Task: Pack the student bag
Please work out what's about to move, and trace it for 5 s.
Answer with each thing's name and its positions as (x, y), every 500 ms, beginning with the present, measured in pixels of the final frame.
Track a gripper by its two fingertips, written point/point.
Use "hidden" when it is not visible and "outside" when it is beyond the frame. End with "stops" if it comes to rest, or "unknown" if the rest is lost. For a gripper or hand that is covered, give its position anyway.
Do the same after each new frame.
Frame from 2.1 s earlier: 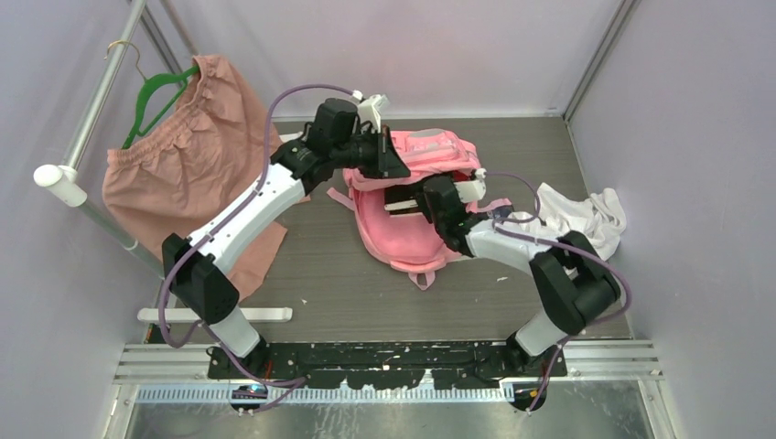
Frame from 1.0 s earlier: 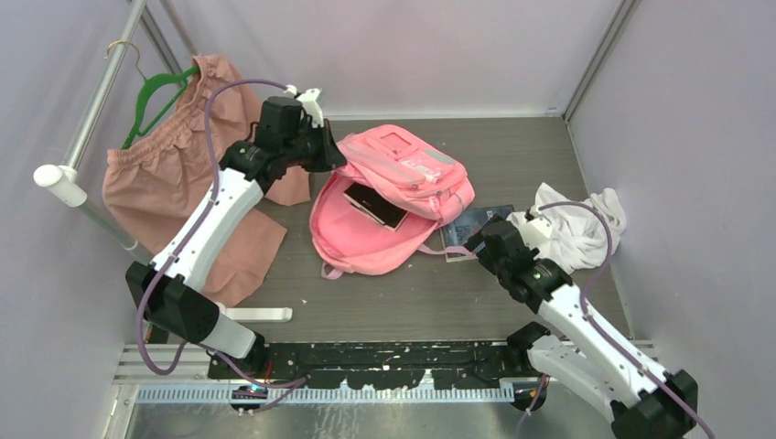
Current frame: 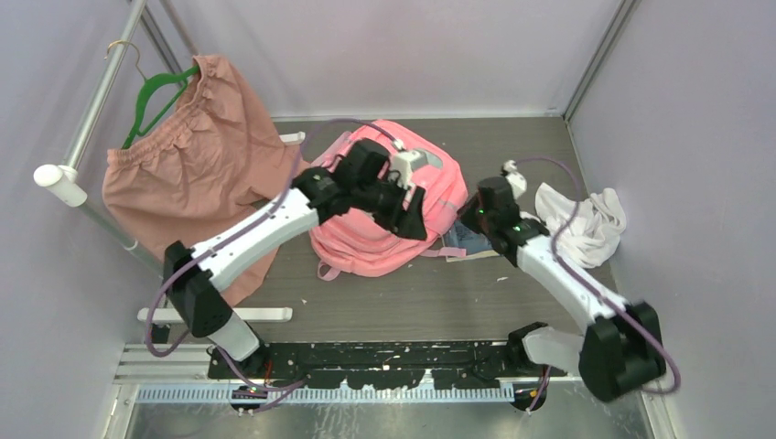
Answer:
pink backpack: (387, 199) (384, 199) (376, 188) (375, 183) stops
blue Nineteen Eighty-Four book: (478, 230) (478, 230) (478, 233) (477, 233) (492, 278) (492, 278) (492, 276) (490, 273) (474, 257) (463, 253) (462, 259)
robot's left gripper: (409, 225)/(425, 235) (414, 246)/(430, 253) (387, 215)/(403, 217) (371, 210)/(387, 210) (391, 212)/(404, 214) (420, 257)/(434, 260) (419, 258)/(433, 262) (429, 255)/(444, 258) (432, 259)/(449, 260) (435, 275)/(453, 277) (446, 302)/(462, 308)
robot's right gripper: (460, 212)/(463, 214) (490, 245)/(497, 251) (464, 213)/(471, 218) (460, 195)/(465, 200) (458, 246)/(464, 252) (503, 249)/(514, 263) (518, 261)/(535, 292) (502, 261)/(524, 289) (474, 246)/(495, 268) (466, 234)/(489, 253) (472, 227)/(497, 247)

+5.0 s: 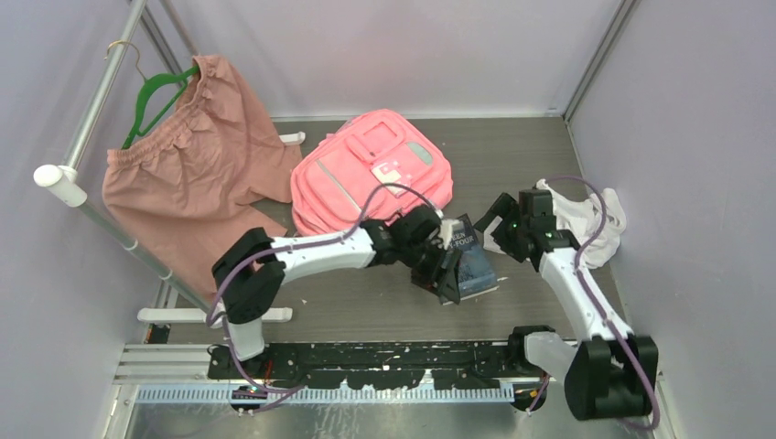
blue Nineteen Eighty-Four book: (462, 260) (456, 258) (456, 258) (456, 262) (457, 271) (457, 274) (454, 268) (448, 267) (434, 273) (427, 276) (419, 275)
robot's left gripper: (442, 293)/(458, 299) (420, 235)/(438, 238) (435, 222)/(452, 225) (434, 226)/(451, 231) (419, 261)/(437, 265) (420, 261)/(438, 264) (418, 255)/(435, 258) (407, 241)/(426, 246) (390, 262)/(413, 260) (380, 279)/(403, 276) (393, 288)/(412, 285)
robot's right gripper: (476, 226)/(501, 246) (466, 256)/(483, 275) (467, 258)/(483, 279) (471, 267)/(488, 289) (476, 286)/(492, 309) (474, 295)/(486, 312) (479, 302)/(479, 303) (477, 285)/(478, 286) (467, 272)/(467, 272) (460, 270)/(479, 290) (453, 272)/(464, 282)

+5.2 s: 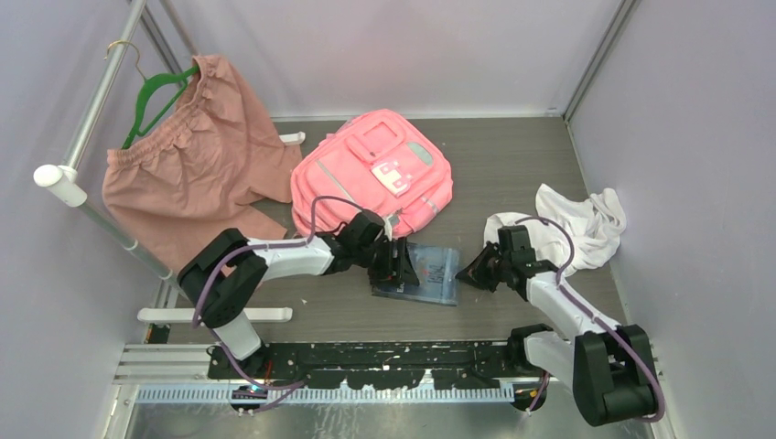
blue Nineteen Eighty-Four book: (416, 274) (415, 275) (415, 275) (415, 275) (418, 273) (421, 262) (415, 247) (411, 238) (410, 241) (402, 242) (388, 241)
robot's left gripper: (400, 285)/(418, 282) (393, 276)/(413, 276) (365, 266)/(388, 265) (379, 266)/(393, 265) (384, 264)/(389, 264) (394, 253)/(395, 252) (384, 238)/(386, 238) (381, 231)/(382, 230) (381, 231)/(383, 230) (378, 231)/(380, 230) (365, 235)/(368, 234)
robot's right gripper: (457, 277)/(458, 277) (454, 275)/(454, 275) (449, 273)/(463, 286) (445, 270)/(459, 283) (443, 269)/(457, 282) (441, 263)/(464, 283) (429, 255)/(442, 276) (425, 247)/(433, 269) (417, 250)/(422, 275) (405, 256)/(407, 276) (407, 263)/(408, 270)

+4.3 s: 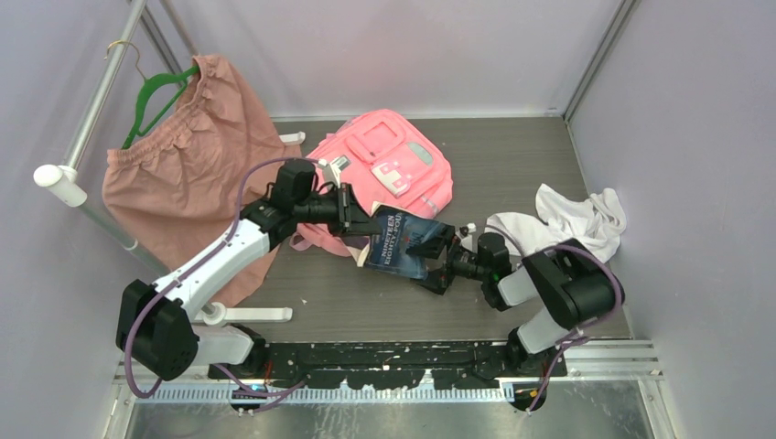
blue Nineteen Eighty-Four book: (407, 243) (392, 242) (382, 238) (380, 238) (399, 251) (401, 237) (396, 219) (392, 212) (389, 214) stops
robot's left gripper: (380, 231)/(382, 231) (370, 235)/(372, 234) (352, 239)/(367, 236) (330, 236)/(354, 231) (331, 229)/(354, 224) (349, 246)/(367, 234) (350, 248)/(367, 236) (354, 248)/(368, 234) (360, 243)/(372, 227) stops
robot's right gripper: (406, 252)/(410, 278) (407, 264)/(408, 270) (408, 259)/(408, 266) (414, 241)/(417, 245) (432, 259)/(436, 262) (427, 238)/(431, 242) (427, 220)/(430, 224) (425, 214)/(427, 217) (422, 215)/(424, 219) (422, 220)/(424, 224) (421, 223)/(423, 226)

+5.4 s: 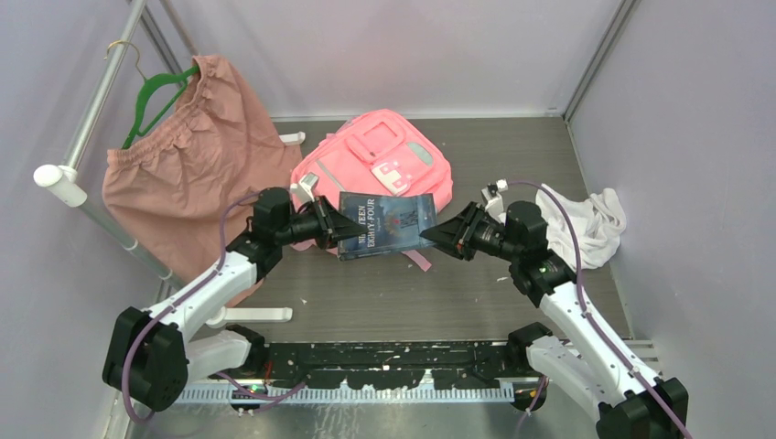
pink backpack: (372, 182) (372, 182) (372, 182) (372, 182) (372, 182) (373, 182) (377, 185) (393, 197) (401, 213) stops
blue Nineteen Eighty-Four book: (387, 224) (386, 218) (389, 226) (392, 234) (415, 242) (435, 249) (447, 253) (453, 251) (493, 245) (507, 248) (496, 249)
robot's left gripper: (366, 233)/(367, 230) (366, 217)/(367, 214) (366, 228)/(367, 226) (366, 231)/(367, 230) (340, 199)/(351, 192) (301, 216)/(324, 211) (325, 230)/(329, 228) (374, 258)/(379, 257) (376, 241)/(391, 247) (368, 258)/(379, 269) (367, 260)/(377, 270)
robot's right gripper: (421, 235)/(423, 239) (412, 235)/(420, 250) (414, 231)/(415, 241) (417, 237)/(418, 239) (431, 242)/(434, 244) (458, 251)/(463, 253) (463, 255)/(469, 257) (463, 252)/(469, 255) (507, 251)/(514, 254) (517, 254)/(524, 258) (504, 253)/(510, 257)

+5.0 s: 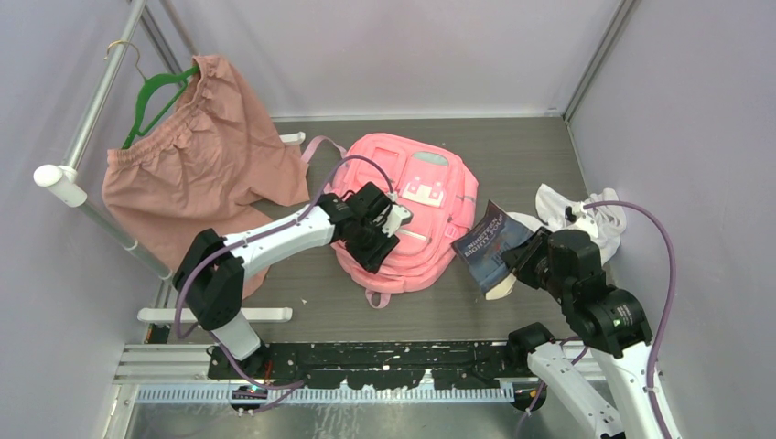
blue Nineteen Eighty-Four book: (496, 249) (492, 248) (476, 256) (430, 280) (420, 276) (419, 261) (423, 234) (437, 220) (431, 216) (426, 215) (425, 218)
robot's left gripper: (367, 260)/(377, 270) (371, 264)/(372, 265) (373, 234)/(374, 235) (378, 215)/(379, 216) (404, 200)/(405, 200) (407, 197)/(408, 198) (410, 199)/(411, 199) (413, 202)/(414, 203) stops
robot's right gripper: (504, 253)/(510, 257) (502, 251)/(509, 255) (489, 256)/(495, 258) (450, 274)/(455, 274) (439, 281)/(442, 281) (436, 261)/(440, 264) (440, 236)/(443, 240) (450, 219)/(452, 223) (450, 218)/(452, 223) (431, 196)/(441, 214) (451, 209)/(463, 230)

